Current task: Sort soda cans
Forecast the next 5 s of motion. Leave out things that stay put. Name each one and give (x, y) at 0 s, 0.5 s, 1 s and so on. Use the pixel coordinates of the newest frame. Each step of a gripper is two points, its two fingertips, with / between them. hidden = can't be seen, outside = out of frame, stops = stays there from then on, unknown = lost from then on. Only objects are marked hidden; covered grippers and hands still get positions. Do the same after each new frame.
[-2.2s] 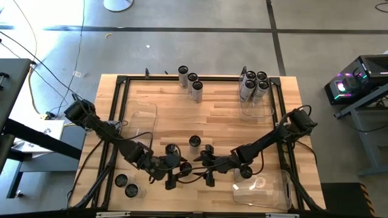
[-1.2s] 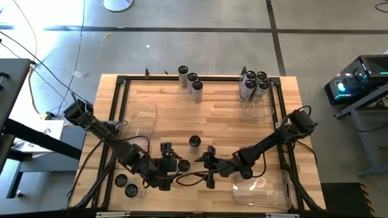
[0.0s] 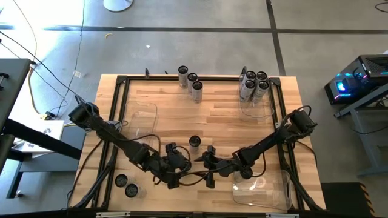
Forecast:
silver can with black top: (184, 166) (156, 133) (137, 113) (139, 114) (145, 115) (148, 113) (151, 111) (154, 111) (155, 113) stops
robot's left gripper: (186, 160)/(187, 172) (153, 127)/(157, 138) (128, 98)/(135, 106) (134, 105)/(140, 112) (143, 105)/(147, 113) (145, 105)/(150, 112) (149, 101)/(154, 108) (153, 102)/(158, 110) (153, 104)/(158, 112) (152, 101)/(158, 110) (147, 100)/(153, 109)

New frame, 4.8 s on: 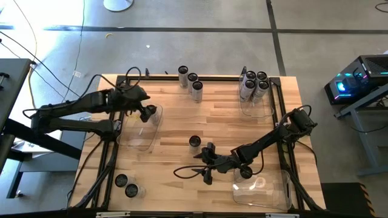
robot's left gripper: (150, 97)/(156, 107) (152, 121)/(154, 132) (156, 172)/(151, 184) (168, 176)/(165, 189) (154, 189)/(153, 202) (141, 190)/(144, 202) (151, 174)/(153, 187) (143, 180)/(144, 197) (138, 180)/(140, 197) (135, 181)/(134, 197) (135, 180)/(133, 196)
robot's right gripper: (192, 169)/(194, 158) (192, 169)/(194, 158) (192, 169)/(193, 158) (190, 165)/(191, 154) (189, 161)/(190, 150) stops

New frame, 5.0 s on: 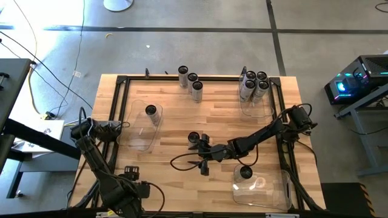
robot's left gripper: (135, 180)/(133, 196) (145, 177)/(141, 189) (166, 167)/(159, 178) (167, 168)/(162, 180) (162, 164)/(158, 179) (151, 162)/(155, 177) (156, 156)/(165, 168) (164, 163)/(173, 175) (162, 165)/(171, 177) (162, 166)/(169, 178) (155, 162)/(157, 173)

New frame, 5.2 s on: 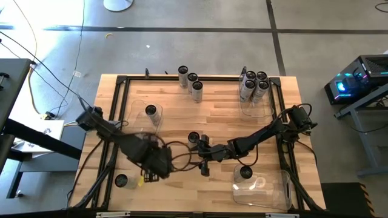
silver can with black top: hidden hidden (141, 134) hidden hidden hidden hidden (139, 104) stops
robot's left gripper: (157, 152)/(157, 164) (161, 136)/(157, 149) (139, 124)/(137, 136) (132, 113)/(131, 123) (135, 104)/(135, 114) (139, 101)/(140, 111) (140, 98)/(142, 109) (141, 89)/(145, 101) (164, 113)/(166, 125) (181, 142)/(184, 155) (186, 134)/(191, 145)
robot's right gripper: (188, 163)/(189, 151) (188, 163)/(189, 151) (188, 163)/(189, 151) (188, 163)/(189, 151) (188, 162)/(189, 151) (188, 162)/(189, 151) (188, 162)/(189, 151) (187, 167)/(186, 154) (203, 151)/(206, 138) (200, 151)/(204, 140) (195, 144)/(198, 134)

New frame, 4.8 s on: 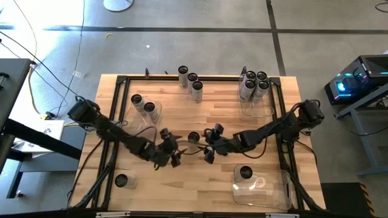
silver can with black top: (193, 141) (191, 141) (191, 144) (190, 151) (190, 157) (190, 158) (190, 158) (191, 159) (189, 161) (204, 168) (223, 176)
robot's left gripper: (183, 137)/(187, 148) (191, 134)/(195, 146) (193, 136)/(196, 148) (195, 144)/(195, 155) (194, 152)/(194, 164) (194, 152)/(194, 164) (195, 151)/(195, 163) (194, 153)/(194, 165) (193, 154)/(193, 166) (192, 158)/(189, 171) (180, 153)/(179, 167)
robot's right gripper: (197, 146)/(201, 136) (192, 144)/(195, 133) (192, 147)/(194, 135) (193, 152)/(194, 140) (190, 163)/(189, 151) (189, 163)/(189, 150) (188, 162)/(188, 150) (191, 162)/(190, 149) (187, 164)/(187, 152) (194, 165)/(195, 154) (228, 181)/(227, 167)

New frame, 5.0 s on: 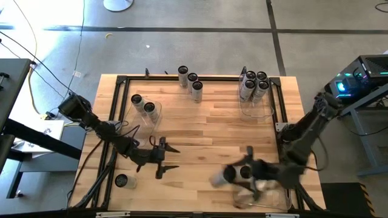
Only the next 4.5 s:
silver can with black top: (223, 176) (243, 190) (248, 194) (245, 190) (242, 188) (241, 190) (242, 193) stops
robot's left gripper: (180, 153)/(179, 167) (179, 153)/(179, 166) (179, 151)/(179, 164) (179, 151)/(179, 164) (179, 150)/(180, 163) (179, 150)/(180, 163) (179, 147)/(180, 160) (186, 126)/(190, 139) (181, 115)/(185, 126) (183, 112)/(187, 124)
robot's right gripper: (228, 181)/(227, 167) (265, 202)/(262, 187) (253, 198)/(252, 185) (249, 195)/(249, 182) (243, 194)/(243, 181) (239, 193)/(240, 180) (242, 203)/(242, 187) (207, 149)/(208, 135) (202, 97)/(208, 87) (199, 95)/(205, 87)

